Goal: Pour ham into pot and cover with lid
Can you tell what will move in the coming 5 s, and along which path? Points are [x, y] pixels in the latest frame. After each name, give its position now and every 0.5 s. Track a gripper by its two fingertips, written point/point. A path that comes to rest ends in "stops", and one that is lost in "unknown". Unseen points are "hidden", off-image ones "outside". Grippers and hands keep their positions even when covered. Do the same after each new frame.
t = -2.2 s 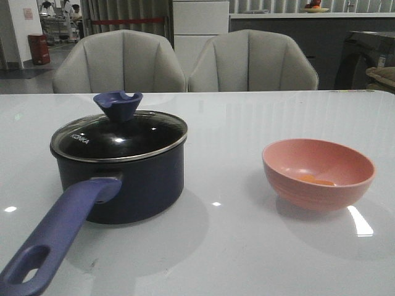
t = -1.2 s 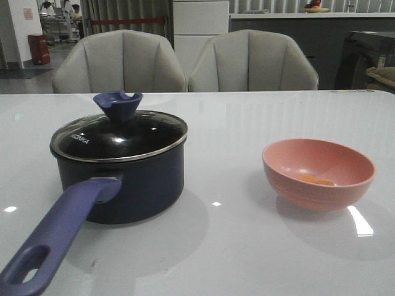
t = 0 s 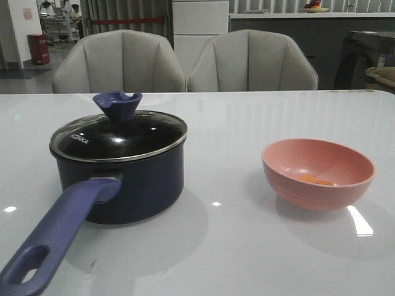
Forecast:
glass lid with blue knob: [118, 130] [118, 130] [118, 130] [118, 130] [118, 130] [118, 130] [118, 130] [118, 130] [118, 130] [119, 128] [121, 117]
left black gripper: outside outside outside [0, 7]/[15, 7] [40, 41]/[74, 41] [88, 82]/[146, 84] [95, 109]/[152, 112] [103, 115]/[150, 118] [103, 114]/[150, 117] [104, 111]/[150, 114] [105, 99]/[152, 102]

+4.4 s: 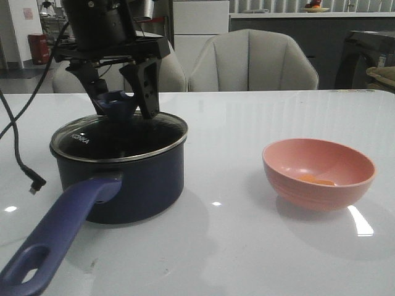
glass lid with blue knob: [118, 130] [121, 119] [123, 108] [82, 106] [13, 110] [0, 168] [0, 191] [0, 196] [0, 199] stops
left black gripper: [104, 114]/[150, 117] [105, 102]/[152, 105] [106, 89]/[154, 92] outside outside outside outside outside outside outside outside

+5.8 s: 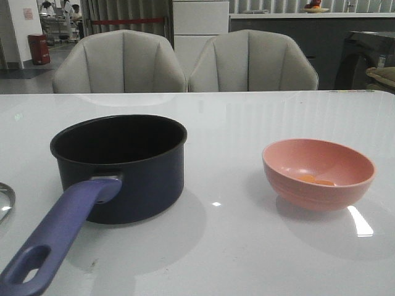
pink bowl: [318, 174] [318, 174] [318, 174] [318, 174] [318, 174] [318, 174] [316, 164] [233, 110] [149, 59] [125, 54] [115, 58]
orange ham slices: [316, 184] [316, 184] [316, 184] [316, 184] [316, 184] [316, 184] [313, 175] [233, 127] [150, 88] [128, 90] [120, 101]
right black gripper: outside outside outside outside [372, 98]/[394, 102] [346, 143]/[393, 148] [346, 161]/[371, 161] [266, 109]/[285, 106] [186, 59]/[203, 59] [161, 62]/[176, 64] [147, 77]/[160, 80]

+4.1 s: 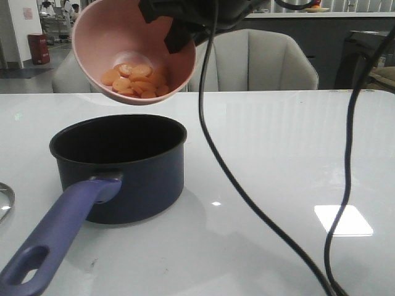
pink bowl: [134, 50] [123, 54] [113, 59] [102, 64] [115, 47] [177, 26] [285, 38] [347, 107] [339, 173] stops
orange ham slices: [135, 81] [127, 92] [118, 103] [110, 113] hidden hidden hidden hidden hidden hidden hidden
right black gripper: [172, 51]/[189, 51] [158, 65]/[173, 67] [144, 80]/[158, 83] [130, 94]/[142, 99] [137, 68]/[151, 73] [195, 31]/[212, 34] [315, 37]/[335, 34] [382, 112]/[394, 112] [364, 159]/[386, 160] [355, 123]/[392, 127] [354, 87]/[394, 91]

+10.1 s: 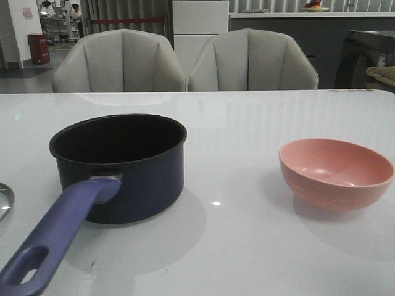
glass lid with blue knob: [0, 200] [0, 200] [0, 200] [0, 186] [0, 153] [28, 117] [88, 106] [110, 116] [122, 123] [119, 125] [121, 127]
left black gripper: outside outside outside outside outside [5, 94]/[60, 91] [59, 90]/[113, 89] [82, 100]/[135, 101] [95, 111]/[146, 110] [93, 110]/[143, 111] [95, 112]/[145, 114]

